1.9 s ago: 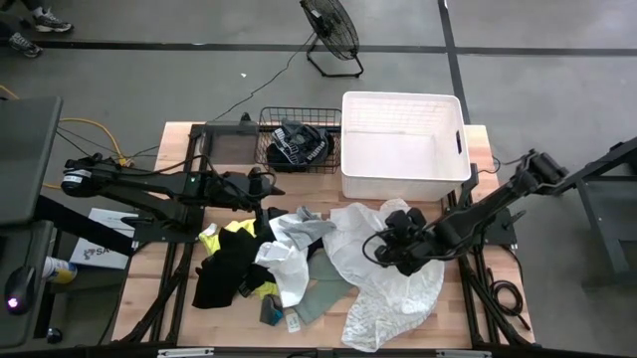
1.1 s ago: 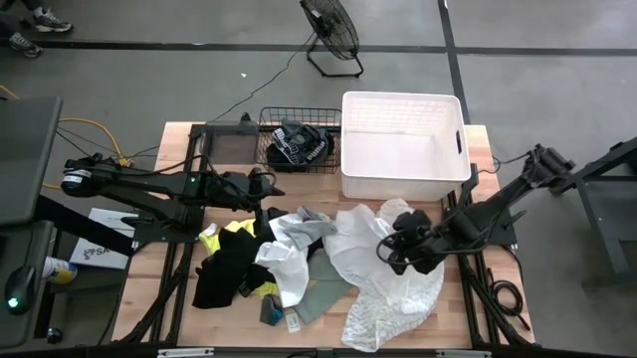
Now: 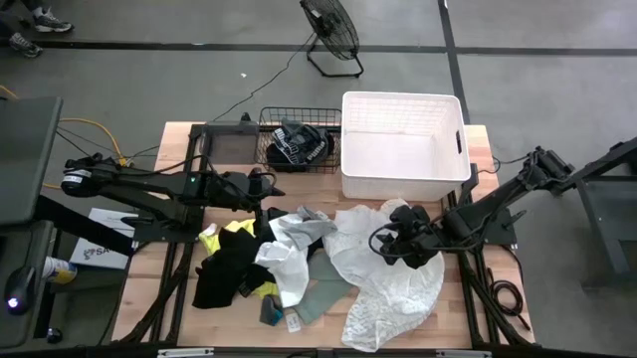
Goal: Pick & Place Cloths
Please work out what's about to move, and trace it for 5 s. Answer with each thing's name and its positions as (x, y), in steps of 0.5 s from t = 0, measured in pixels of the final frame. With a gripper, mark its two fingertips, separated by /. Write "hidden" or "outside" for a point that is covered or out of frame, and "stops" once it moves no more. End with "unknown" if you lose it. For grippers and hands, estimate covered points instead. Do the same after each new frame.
white sock: (355, 216) (355, 216) (355, 216) (355, 216) (355, 216) (354, 217) (348, 217) (338, 214) (328, 212) (323, 208) (322, 207)
robot's left gripper: (285, 195)/(288, 213) (285, 195)/(288, 213) (284, 195)/(287, 213) (284, 196)/(286, 214) (284, 196)/(286, 213) (286, 197)/(288, 215) (292, 197)/(293, 216) (301, 196)/(297, 217) (305, 196)/(300, 217) (315, 188)/(314, 209) (320, 184)/(319, 212)
robot's right gripper: (377, 235)/(385, 227) (379, 235)/(386, 225) (382, 227)/(388, 216) (377, 228)/(384, 217) (378, 223)/(381, 219) (362, 224)/(362, 224) (353, 216)/(353, 216) (344, 207)/(344, 207) (332, 209)/(332, 209) (330, 199)/(330, 199) (329, 197)/(329, 197)

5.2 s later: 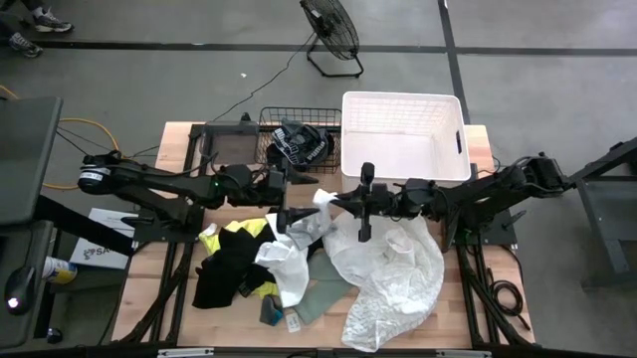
white sock: (322, 208) (323, 204) (323, 205) (319, 202) (296, 182) (256, 137) (227, 141) (223, 146) (221, 150) stops
robot's left gripper: (320, 182)/(320, 211) (328, 186)/(327, 214) (328, 196)/(328, 204) (327, 200)/(327, 201) (302, 169)/(302, 169) (257, 121)/(258, 121) (233, 107)/(233, 107) (236, 121)/(236, 121) (238, 137)/(238, 137) (240, 140)/(240, 140) (234, 136)/(234, 137)
robot's right gripper: (329, 198)/(329, 198) (329, 193)/(329, 193) (329, 193)/(329, 193) (329, 196)/(330, 190) (345, 192)/(350, 174) (347, 191)/(352, 174) (347, 192)/(352, 174) (347, 193)/(352, 176) (348, 195)/(353, 179) (349, 197)/(353, 181) (349, 191)/(355, 175)

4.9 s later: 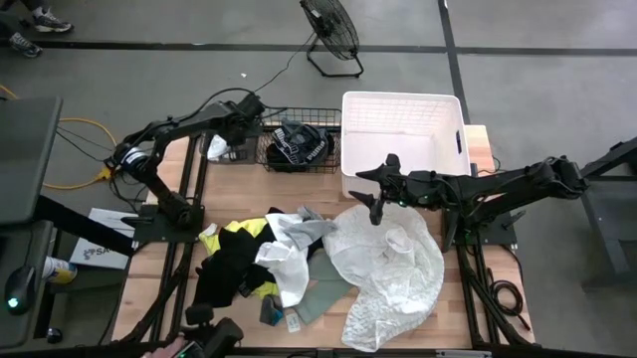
robot's left gripper: (235, 137)/(235, 137) (234, 134)/(234, 134) (232, 125)/(235, 136) (236, 118)/(244, 128) (253, 128)/(258, 136) (271, 155)/(273, 164) (276, 173)/(277, 182) (276, 176)/(277, 185) (275, 178)/(276, 188) stops
robot's right gripper: (349, 191)/(355, 175) (349, 191)/(355, 175) (350, 192)/(356, 177) (355, 194)/(361, 179) (376, 218)/(380, 205) (396, 250)/(402, 242) (414, 248)/(427, 241) (406, 243)/(419, 236) (392, 242)/(411, 232) (388, 244)/(404, 236) (394, 245)/(396, 244)

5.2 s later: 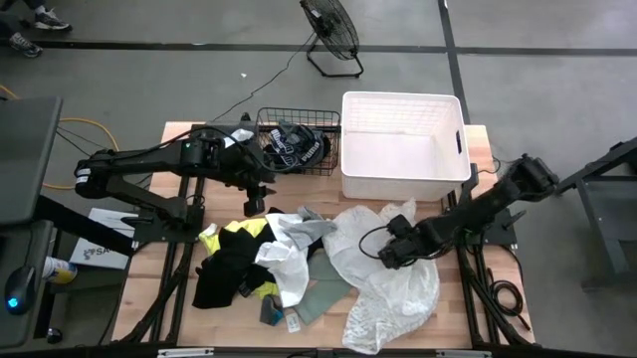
large white garment: (385, 274) (379, 263) (363, 225) (384, 204) (414, 153) (447, 130) (471, 112) (490, 96) (462, 72) (423, 87) (411, 110)
robot's right gripper: (394, 246)/(395, 245) (387, 233)/(388, 232) (391, 220)/(391, 218) (415, 193)/(415, 191) (450, 149)/(450, 148) (484, 124)/(485, 122) (523, 91)/(525, 90) (502, 74)/(504, 74) (458, 41)/(460, 40) (423, 57)/(424, 56) (413, 100)/(414, 99)

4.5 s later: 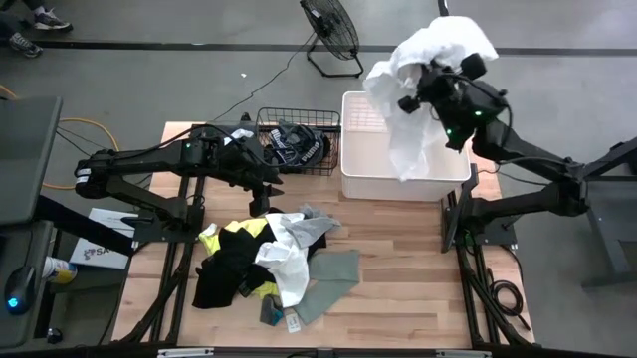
large white garment: (423, 87) (411, 110) (398, 133) (397, 140) (395, 146) stops
robot's right gripper: (423, 57)/(424, 56) (413, 100)/(414, 99) (407, 116)/(408, 115) (409, 131)/(410, 130) (397, 133)/(407, 130) (398, 131)/(414, 127) (392, 151)/(406, 142) (386, 187)/(397, 173) (381, 222)/(389, 206) (375, 251)/(382, 234) (367, 269)/(368, 251)

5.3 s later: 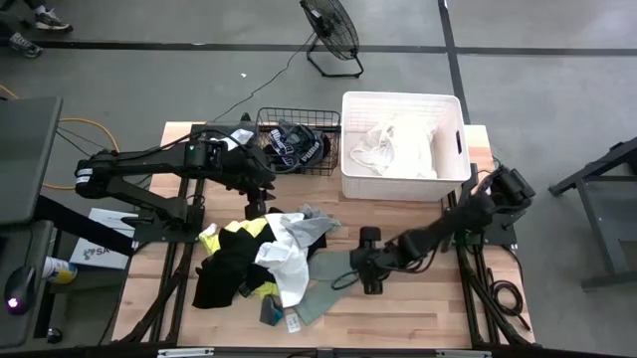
grey-green sock: (326, 283) (326, 283) (328, 282) (331, 272) (335, 256) (330, 239) (324, 222) (322, 213) (323, 211) stops
robot's left gripper: (273, 189)/(274, 198) (273, 189)/(274, 198) (273, 189)/(274, 198) (276, 188)/(277, 197) (277, 188)/(279, 196) (290, 191)/(290, 199) (305, 190)/(304, 202) (315, 191)/(313, 210) (318, 190)/(316, 209) (326, 191)/(324, 210) (330, 186)/(329, 206)
robot's right gripper: (354, 273)/(354, 255) (351, 279)/(349, 261) (354, 271)/(353, 261) (361, 261)/(361, 260) (356, 245)/(356, 244) (342, 227)/(342, 227) (334, 209)/(334, 209) (336, 203)/(336, 203) (337, 202)/(337, 202) (330, 198)/(330, 198) (328, 198)/(328, 198)

